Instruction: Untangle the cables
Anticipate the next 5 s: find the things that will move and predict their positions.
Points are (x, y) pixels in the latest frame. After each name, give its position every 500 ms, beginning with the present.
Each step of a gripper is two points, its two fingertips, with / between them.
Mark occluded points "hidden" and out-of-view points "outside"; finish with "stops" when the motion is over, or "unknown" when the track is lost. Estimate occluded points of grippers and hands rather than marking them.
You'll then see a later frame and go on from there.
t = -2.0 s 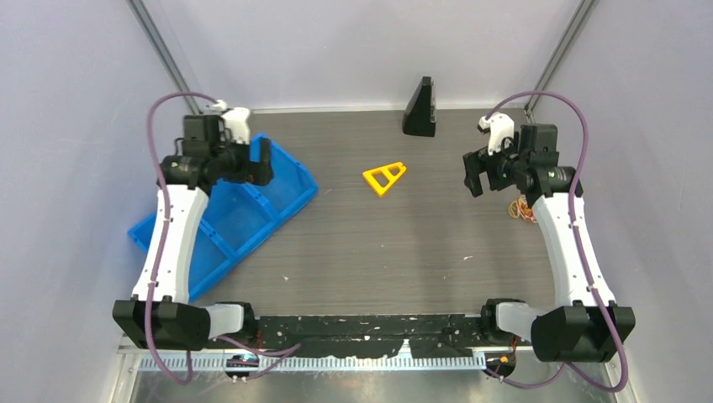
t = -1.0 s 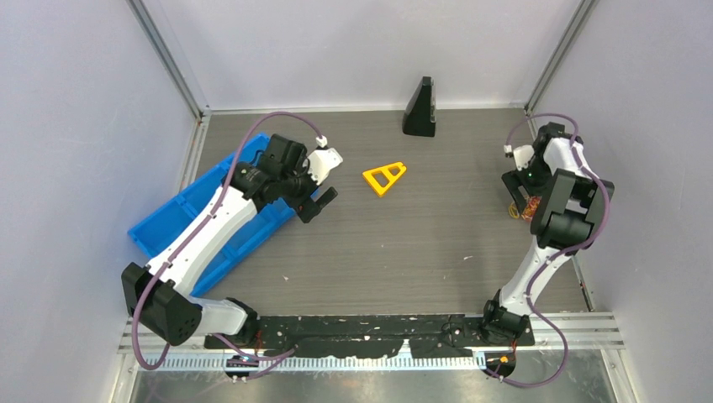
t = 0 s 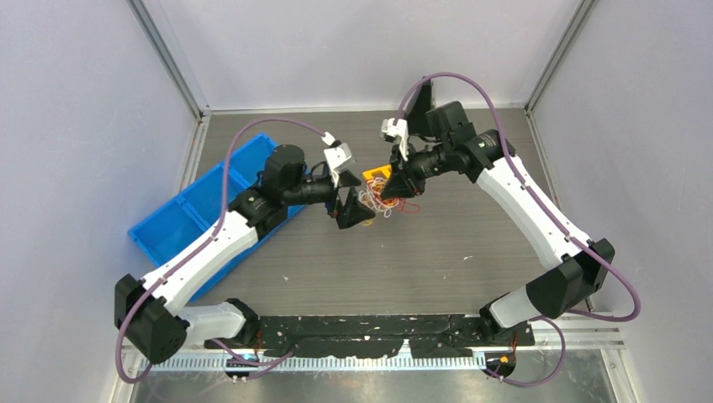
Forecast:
white cable: (377, 200) (340, 218) (340, 246) (361, 268) (364, 271) (366, 257) (392, 217) (424, 219) (385, 222) (380, 220) (379, 215)
white cable: (374, 199) (339, 217) (339, 246) (359, 268) (362, 272) (362, 256) (381, 221) (418, 224) (383, 225) (378, 225) (377, 220)
white cable: (375, 201) (341, 220) (341, 248) (360, 270) (363, 273) (356, 257) (356, 223) (363, 234) (364, 267) (361, 259) (359, 255)
red cable: (394, 203) (388, 206) (384, 221) (384, 235) (382, 240) (377, 250) (393, 214) (430, 216) (387, 225) (381, 223) (380, 219)
red cable: (383, 198) (342, 217) (340, 244) (362, 266) (365, 268) (371, 257) (396, 216) (429, 220) (388, 224) (383, 221) (383, 216)
orange cable: (373, 208) (343, 229) (341, 257) (359, 277) (363, 281) (357, 269) (360, 232) (354, 237) (352, 250) stops
orange cable: (375, 205) (342, 225) (343, 254) (363, 276) (367, 278) (374, 269) (392, 230) (423, 232) (390, 239) (384, 238) (382, 233)
robot's left gripper: (361, 183)/(375, 212) (350, 203)/(351, 205) (311, 233)/(312, 234) (328, 221)/(339, 232) (332, 257)/(345, 265) (341, 269)/(342, 270) (320, 229)/(321, 229) (317, 236)/(318, 237) (355, 210)/(368, 226) (370, 212)/(383, 220) (372, 210)/(373, 211)
robot's right gripper: (383, 195)/(384, 192) (384, 197)/(385, 195) (440, 208)/(440, 208) (422, 219)/(434, 202) (377, 263)/(387, 249) (367, 270)/(370, 268) (405, 218)/(407, 218) (435, 220)/(436, 220) (398, 227)/(398, 226) (383, 223)/(384, 222) (392, 218)/(396, 216)

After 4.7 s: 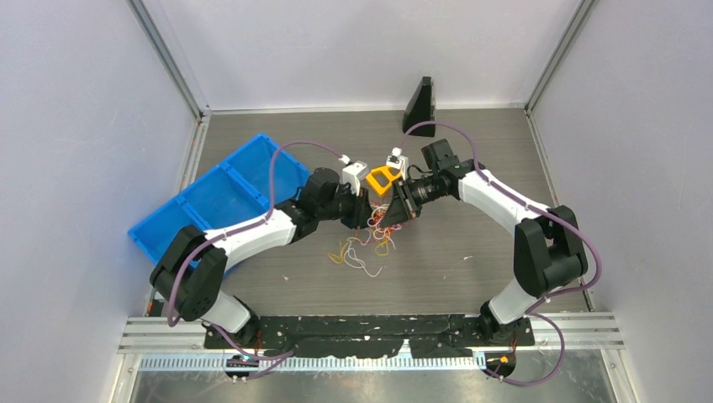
white cable: (379, 219) (379, 213) (380, 208) (381, 206) (408, 206) (444, 202) (475, 197) (455, 210) (434, 223) (426, 224) (422, 223)
white cable: (377, 225) (377, 218) (376, 212) (375, 210) (386, 211) (426, 206) (473, 199) (452, 211) (432, 224) (424, 225) (419, 224)
white cable: (360, 257) (358, 255) (357, 252) (359, 251) (353, 246) (338, 246) (326, 244) (337, 242) (348, 239) stops
red cable: (380, 223) (380, 217) (380, 212) (380, 212) (358, 239) (339, 245) (327, 237) (341, 236) (355, 234) stops
red cable: (382, 220) (383, 214) (384, 209) (385, 207) (427, 203) (457, 202) (471, 202) (454, 210) (437, 218) (431, 222) (428, 223)
orange cable: (350, 247) (349, 245) (348, 244) (348, 244) (358, 237) (349, 235) (336, 235) (359, 246) (382, 258) (388, 260) (390, 260)
orange cable: (383, 238) (382, 230) (382, 225) (384, 225) (404, 220) (434, 222) (459, 229) (437, 237) (416, 244) (408, 248) (406, 251)
robot's left gripper: (377, 218)/(380, 220) (369, 211)/(370, 211) (370, 217)/(371, 217) (367, 218)/(368, 218) (340, 225)/(341, 225) (310, 232)/(311, 232) (319, 222)/(319, 223) (327, 199)/(341, 210) (327, 220)/(340, 226) (338, 214)/(353, 219) (336, 220)/(337, 221)
robot's right gripper: (381, 226)/(382, 225) (403, 215)/(404, 215) (396, 215)/(407, 208) (398, 210)/(399, 209) (454, 203)/(456, 203) (508, 207)/(509, 207) (495, 205)/(496, 205) (445, 215)/(460, 208) (403, 233)/(414, 222) (397, 257)/(405, 240) (421, 252)/(422, 250)

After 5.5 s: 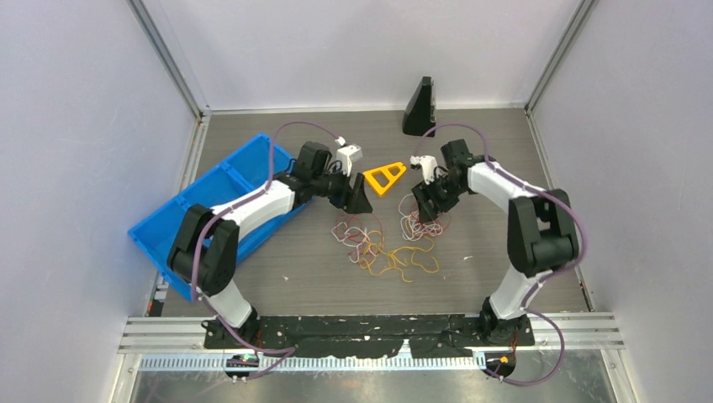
white cable: (418, 225) (405, 219) (419, 212) (440, 205) (444, 201) (408, 210) (404, 212) (423, 208) (446, 203) (393, 233) (387, 239)
white cable: (414, 224) (399, 219) (377, 217) (360, 212) (350, 202) (359, 219) (363, 222) (363, 220) (363, 220) (363, 220) (365, 228)
red cable: (427, 224) (414, 218) (421, 211) (437, 204) (446, 199) (418, 208) (411, 209) (426, 208) (447, 205) (405, 210) (403, 209)
orange cable: (409, 253) (398, 248) (401, 244) (417, 240) (430, 230) (416, 234) (418, 228) (434, 226) (451, 228) (412, 231) (408, 231)
robot's left gripper: (360, 201)/(372, 209) (381, 201)/(393, 208) (372, 206)/(373, 207) (337, 203)/(338, 203) (343, 193)/(344, 194) (356, 201)/(370, 214) (389, 193)/(404, 202) (370, 195)/(371, 195) (343, 179)/(357, 194) (385, 202)/(395, 213) (369, 209)/(383, 225)
robot's right gripper: (421, 222)/(433, 212) (405, 207)/(405, 206) (431, 202)/(431, 201) (486, 201)/(487, 200) (471, 199)/(471, 199) (431, 219)/(442, 212) (416, 220)/(428, 217) (451, 211)/(452, 211) (450, 212)/(451, 212) (413, 218)/(413, 217) (414, 214)/(415, 213)

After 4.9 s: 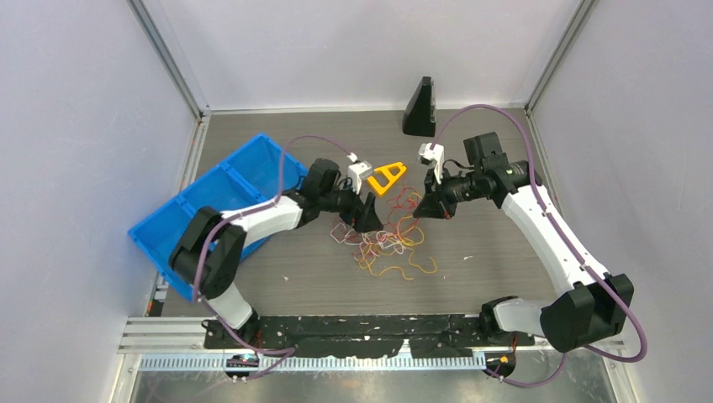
white cable: (387, 239) (387, 237) (390, 217) (388, 193) (386, 183) (458, 221) (405, 191) (377, 167) (368, 169) (374, 201) (387, 225)
red cable: (403, 209) (403, 208) (415, 181) (430, 145) (439, 133) (447, 202) (427, 155) (417, 117) (429, 115) (440, 168) (436, 214)
orange cable: (408, 232) (409, 227) (416, 192) (424, 154) (431, 149) (449, 216) (423, 175) (414, 138) (427, 129) (443, 177) (445, 226)
robot's left gripper: (370, 213)/(384, 227) (380, 204)/(387, 233) (380, 224)/(381, 225) (376, 196)/(376, 197) (354, 199)/(355, 203) (344, 208)/(354, 224) (382, 186)/(397, 210) (389, 181)/(391, 182) (372, 180)/(373, 181) (351, 215)/(355, 223) (350, 218)/(356, 228)
robot's right gripper: (415, 214)/(415, 213) (413, 212)/(414, 211) (424, 170)/(424, 170) (452, 122)/(452, 121) (467, 126)/(468, 126) (454, 207)/(455, 207) (436, 148)/(437, 147) (424, 121)/(424, 120) (466, 88)/(466, 88) (467, 181)/(468, 181) (451, 218)/(452, 217)

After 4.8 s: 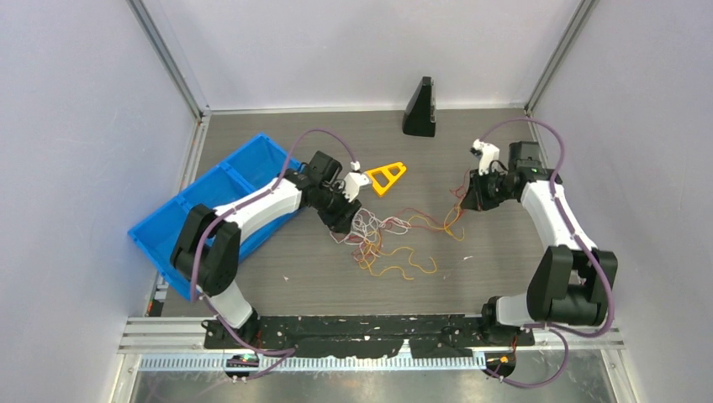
white cable: (387, 225) (387, 225) (388, 225) (382, 205) (331, 162) (334, 172) (295, 172) (277, 185) stops
red cable: (437, 212) (435, 217) (437, 219) (445, 214) (461, 218) stops
orange cable: (448, 224) (442, 230) (443, 231) (455, 230) (463, 230) stops
robot's left gripper: (343, 222)/(350, 231) (359, 211)/(365, 223) (382, 222)/(382, 234) (369, 204)/(369, 206) (301, 132)/(302, 133) (323, 150)/(324, 151) (302, 152)/(302, 153) (261, 151)/(276, 157) (339, 186)/(350, 193) (352, 208)/(359, 210) (357, 219)/(361, 220)
robot's right gripper: (462, 206)/(462, 205) (453, 218)/(453, 218) (456, 218)/(457, 218) (476, 220)/(477, 220) (492, 232)/(493, 231) (451, 199)/(470, 181) (420, 189)/(436, 168) (413, 194)/(429, 173) (400, 213)/(413, 200) (392, 221)/(405, 217) (390, 222)/(403, 218)

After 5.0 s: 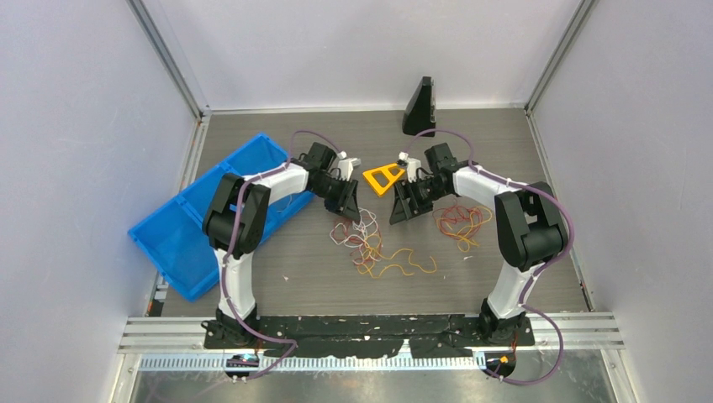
white cable: (363, 220) (363, 197) (362, 174) (315, 167) (276, 175) stops
white cable: (351, 238) (351, 238) (351, 238) (351, 238) (351, 238) (352, 231) (355, 215) (357, 199) (367, 184) (375, 169) (343, 167)
red cable: (358, 237) (358, 237) (358, 237) (358, 237) (358, 237) (358, 231) (360, 215) (361, 200) (377, 202) (391, 205) (389, 227)
orange cable: (393, 260) (393, 260) (393, 260) (393, 260) (393, 260) (390, 256) (382, 244) (374, 232) (376, 227) (378, 222) (391, 238)
robot's left gripper: (356, 219)/(361, 220) (361, 198)/(362, 199) (364, 169)/(365, 169) (304, 142)/(305, 142) (265, 167)/(278, 169) (337, 221)/(345, 231) (352, 232)/(353, 233) (356, 187)/(357, 188) (367, 166)/(368, 166) (375, 152)/(375, 153) (324, 88)/(324, 89)
robot's right gripper: (390, 222)/(403, 218) (391, 215)/(404, 206) (374, 182)/(385, 161) (377, 187)/(388, 170) (384, 200)/(396, 181) (383, 235)/(394, 223) (376, 251)/(387, 241) (390, 232)/(403, 217) (377, 199)/(390, 168) (353, 187)/(359, 175) (373, 225)/(375, 220)

